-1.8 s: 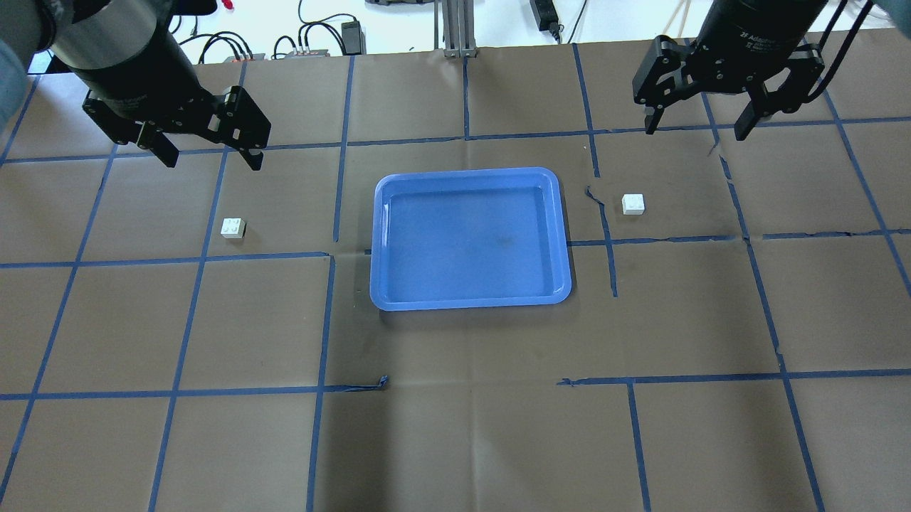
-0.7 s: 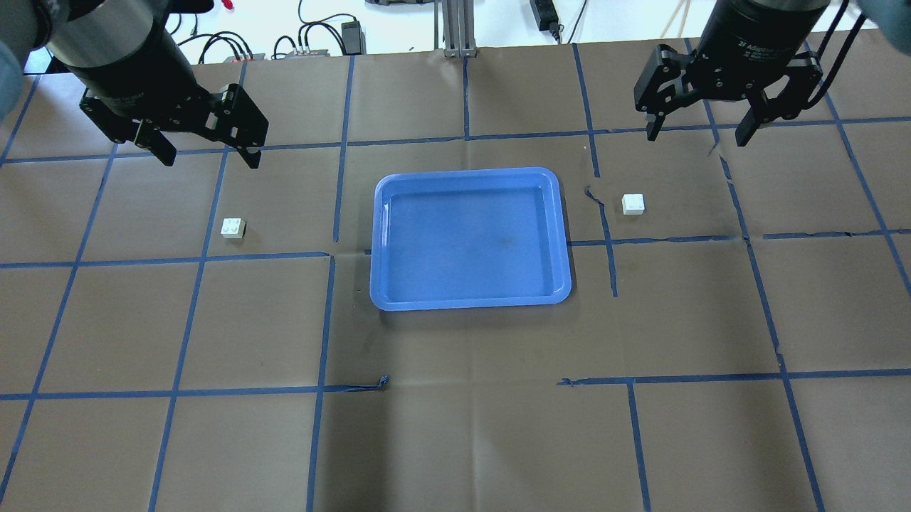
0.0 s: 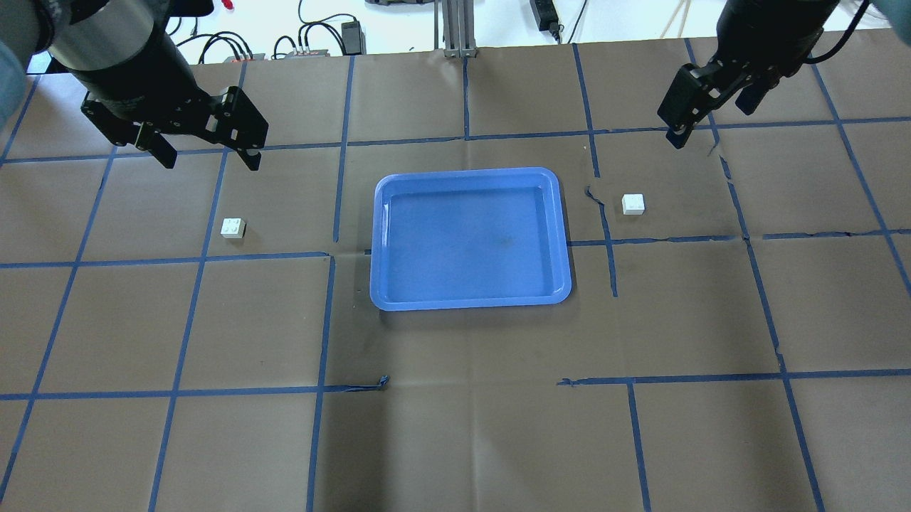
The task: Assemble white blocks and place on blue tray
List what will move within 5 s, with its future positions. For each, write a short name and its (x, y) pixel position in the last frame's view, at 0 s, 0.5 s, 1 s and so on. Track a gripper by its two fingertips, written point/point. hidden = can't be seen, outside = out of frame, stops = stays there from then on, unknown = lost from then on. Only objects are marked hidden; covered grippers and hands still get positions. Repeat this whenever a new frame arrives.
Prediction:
white block: (232, 228) (232, 228) (232, 228) (232, 228) (232, 228) (232, 228) (231, 228) (264, 225) (323, 220) (380, 216) hidden
robot's left gripper: (176, 163)/(253, 164) (134, 184)/(207, 179) (111, 216)/(174, 203) (153, 211)/(207, 201) (179, 206)/(228, 201) (199, 217)/(242, 216) (212, 227)/(245, 226) (224, 222)/(242, 222) (287, 205)/(304, 208) (377, 215)/(393, 223) (434, 233)/(441, 249)
robot's right gripper: (678, 141)/(741, 110) (750, 142)/(760, 90) (752, 142)/(745, 93) (694, 160)/(690, 118) (656, 202)/(648, 160) (644, 216)/(633, 175) (641, 219)/(631, 178) (643, 218)/(633, 177) (645, 219)/(636, 180) (639, 215)/(633, 189) (638, 209)/(634, 193)

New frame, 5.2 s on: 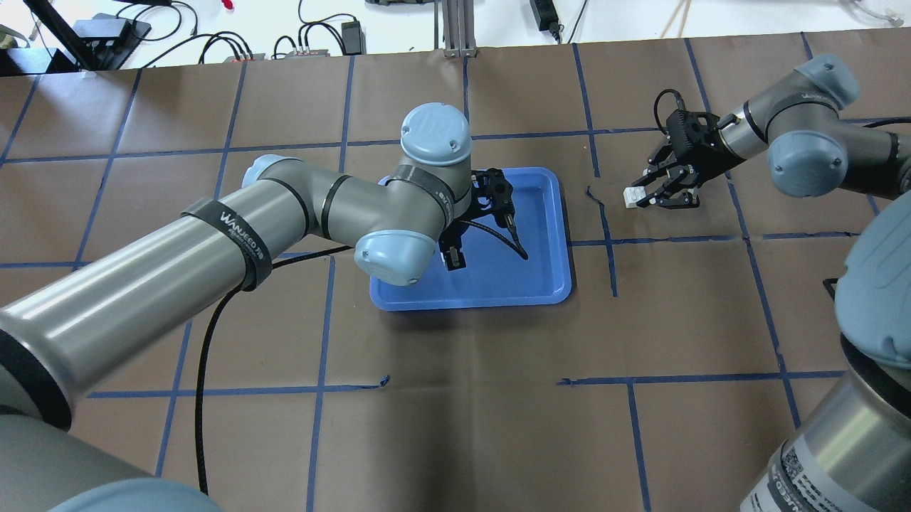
white block: (633, 196) (644, 176) (639, 188) (600, 197) (556, 204) (511, 212) (488, 233) (479, 244) (480, 248) stops
robot's left gripper: (445, 242)/(449, 259) (454, 246)/(456, 263) (454, 242)/(456, 264) (449, 220)/(454, 265) (425, 184)/(432, 235) (371, 170)/(384, 227) (269, 144)/(306, 193) (222, 158)/(289, 180) (214, 173)/(291, 166) (207, 175)/(283, 166) (205, 177)/(280, 169)
robot's right gripper: (640, 203)/(636, 187) (650, 184)/(647, 167) (645, 196)/(641, 179) (626, 207)/(623, 190) (572, 210)/(571, 193) (513, 221)/(514, 204) (481, 244)/(484, 226) (481, 253)/(482, 236) (481, 257)/(483, 240) stops

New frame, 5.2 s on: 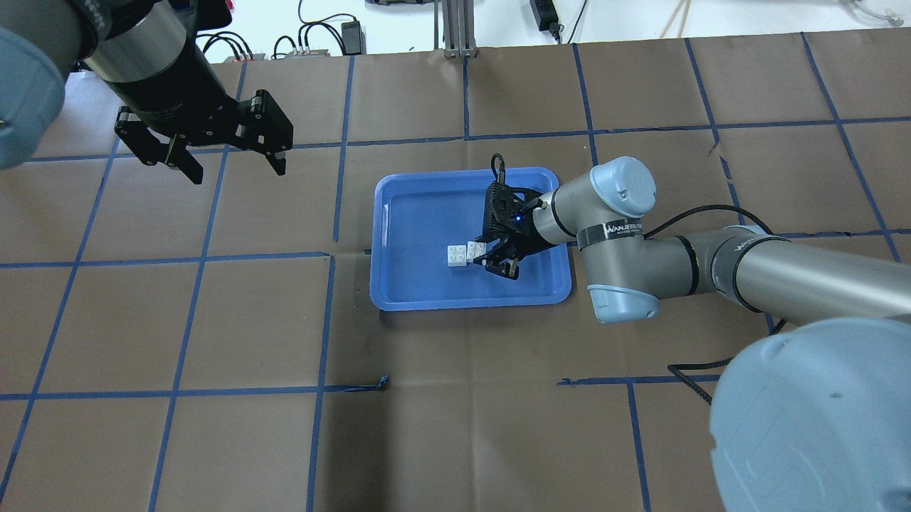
robot's right gripper: (478, 261)/(480, 243) (478, 261)/(480, 243) (478, 261)/(480, 243) (477, 261)/(479, 244) (477, 262)/(479, 244) (477, 263)/(479, 244) (477, 264)/(479, 242) (478, 265)/(482, 230) (492, 237)/(507, 195) (540, 194)/(585, 167) (623, 153)/(694, 147)

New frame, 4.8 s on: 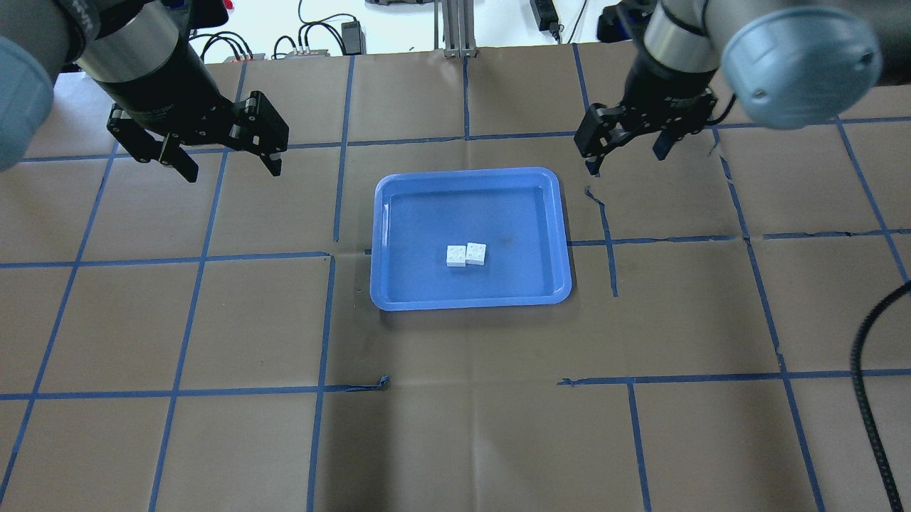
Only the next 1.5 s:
robot's right gripper: (593, 167)/(656, 155) (654, 139)/(738, 141) (646, 156)/(730, 160) (644, 167)/(726, 171)

